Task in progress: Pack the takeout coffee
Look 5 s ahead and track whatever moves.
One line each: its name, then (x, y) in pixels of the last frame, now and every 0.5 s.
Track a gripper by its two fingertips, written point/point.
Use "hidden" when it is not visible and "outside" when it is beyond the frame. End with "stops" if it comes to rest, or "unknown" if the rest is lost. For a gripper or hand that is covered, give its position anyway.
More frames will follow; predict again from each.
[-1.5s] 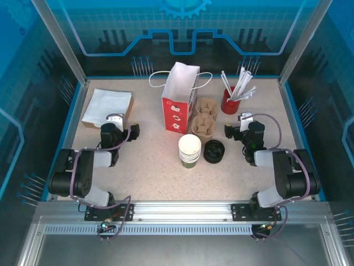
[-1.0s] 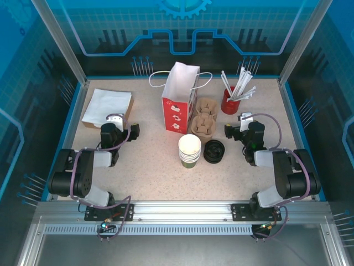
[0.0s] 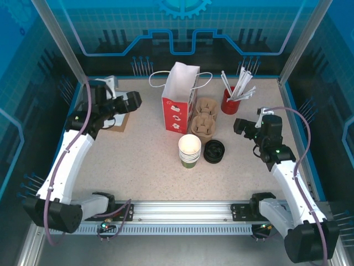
red and white paper bag: (180, 99) (178, 98) (176, 97) (169, 96) (152, 94) (138, 92) stops
stack of green paper cups: (189, 152) (189, 152) (189, 152) (189, 152) (189, 152) (189, 152) (189, 152) (189, 152) (190, 152) (192, 151) (187, 143)
green paper cup: (190, 147) (190, 147) (190, 147) (190, 147) (190, 147) (190, 147) (190, 147) (190, 147) (190, 146) (191, 143) (187, 137)
robot's left gripper: (119, 102)/(138, 97) (151, 90)/(167, 88) (161, 87)/(164, 86) (147, 84)/(147, 84) (124, 83)/(129, 83) (111, 86)/(127, 84) (152, 126)/(166, 125) (174, 137)/(185, 137) (180, 141)/(183, 141) (180, 138)/(180, 138) (176, 132)/(176, 132)
robot's right gripper: (239, 121)/(259, 125) (235, 127)/(254, 133) (235, 129)/(254, 134) (234, 129)/(253, 135) (234, 130)/(253, 135) (233, 130)/(253, 136) (223, 130)/(242, 134) (219, 132)/(238, 136) (218, 133)/(238, 136) (217, 133)/(236, 136) (210, 138)/(228, 140)

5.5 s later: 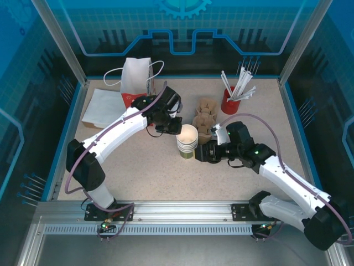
stack of green paper cups: (187, 143) (185, 138) (178, 129) (174, 121) stops
green paper cup: (187, 137) (184, 133) (177, 124) (174, 117) (173, 112) (173, 109) (169, 105) (168, 123) (177, 150) (181, 153) (183, 157)
robot's left gripper: (177, 132)/(178, 132) (174, 128)/(175, 128) (168, 119)/(169, 119) (164, 112)/(164, 112) (162, 108)/(162, 108) (164, 107)/(164, 107) (158, 95)/(158, 95) (158, 127)/(158, 127) (165, 148)/(165, 148) (171, 149)/(172, 149) (171, 152)/(174, 152)
robot's right gripper: (194, 153)/(208, 151) (181, 151)/(194, 149) (170, 139)/(184, 137) (169, 136)/(182, 132) (182, 133)/(197, 130) (186, 127)/(200, 128) (198, 121)/(213, 122) (214, 126)/(232, 127) (220, 130)/(239, 133) (220, 132)/(238, 135) (220, 135)/(238, 138)

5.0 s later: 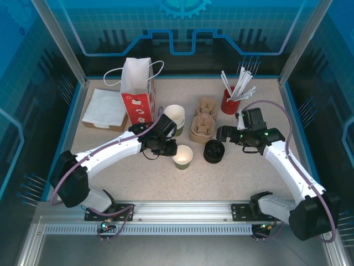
black cup lid: (214, 150) (214, 150) (214, 150) (214, 150) (214, 150) (214, 149) (214, 148) (214, 147) (215, 149) (215, 145) (211, 133)
robot's left gripper: (171, 152)/(174, 152) (162, 146)/(176, 148) (144, 126)/(164, 132) (139, 129)/(159, 134) (138, 129)/(159, 134) (139, 129)/(159, 134) (139, 129)/(160, 134) (141, 127)/(162, 133) (143, 126)/(163, 132) (148, 124)/(167, 132) (170, 116)/(184, 135)
robot's right gripper: (220, 135)/(238, 138) (221, 144)/(238, 146) (221, 147)/(235, 148) (218, 144)/(226, 145) (219, 146)/(224, 146) (220, 147)/(223, 147) (221, 146)/(224, 146) (221, 146)/(224, 146) (223, 149)/(225, 149) (225, 148)/(227, 148) (216, 136)/(217, 137)

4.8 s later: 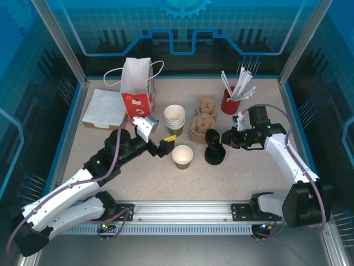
black cup lid: (213, 139) (209, 125) (207, 125) (206, 125) (205, 127) (204, 131) (188, 141) (177, 149) (176, 153) (178, 154) (179, 154)
robot's left gripper: (158, 121)/(175, 136) (188, 118)/(197, 140) (202, 116)/(206, 139) (204, 116)/(208, 136) (204, 117)/(208, 136) (203, 123)/(205, 140) (188, 133)/(188, 149) (176, 140)/(174, 156) (179, 145)/(176, 159) (181, 145)/(177, 159) (182, 146)/(178, 159)
robot's right gripper: (220, 141)/(221, 142) (215, 129)/(215, 131) (213, 128)/(214, 130) (210, 130)/(211, 131) (209, 131)/(209, 132) (208, 132)/(210, 136) (219, 137)/(224, 140) (231, 143)/(240, 146) (231, 142)/(246, 151) stops

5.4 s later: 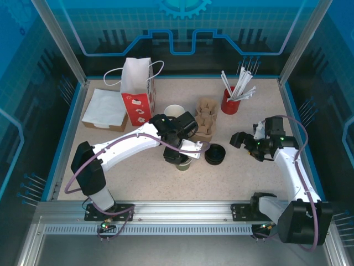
robot's left gripper: (182, 146)/(178, 160) (184, 146)/(179, 162) (184, 145)/(179, 163) (181, 134)/(180, 155) (155, 135)/(169, 144) (165, 151)/(177, 149) (168, 153)/(179, 151) (169, 155)/(179, 153) stops
robot's right gripper: (232, 143)/(247, 152) (231, 144)/(246, 153) (231, 145)/(246, 154) (230, 145)/(245, 153) (209, 147)/(224, 149) (188, 152)/(203, 151) (189, 152)/(201, 152) (189, 153)/(200, 152) (189, 153)/(198, 152) stops

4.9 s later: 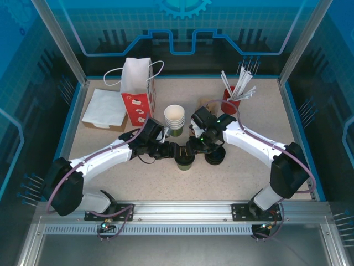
green paper cup: (184, 158) (184, 158) (184, 158) (184, 158) (184, 158) (184, 158) (183, 158) (175, 157) (169, 156) stops
black cup lid: (185, 156) (185, 156) (185, 156) (185, 156) (184, 156) (184, 156) (183, 155) (175, 154) (169, 154) stops
robot's left gripper: (170, 156)/(179, 155) (171, 156)/(180, 155) (171, 156)/(180, 155) (171, 156)/(180, 155) (170, 156)/(181, 155) (167, 149)/(180, 147) (157, 144)/(170, 140) (151, 146)/(163, 142) (147, 151)/(159, 145) (152, 155)/(163, 149) (154, 157)/(163, 152)
robot's right gripper: (189, 154)/(196, 153) (190, 154)/(196, 154) (191, 154)/(196, 154) (191, 155)/(196, 154) (189, 154)/(197, 153) (190, 151)/(203, 152) (183, 157)/(195, 159) (170, 148)/(182, 150) (166, 143)/(178, 144) (180, 154)/(188, 155) (179, 155)/(184, 156)

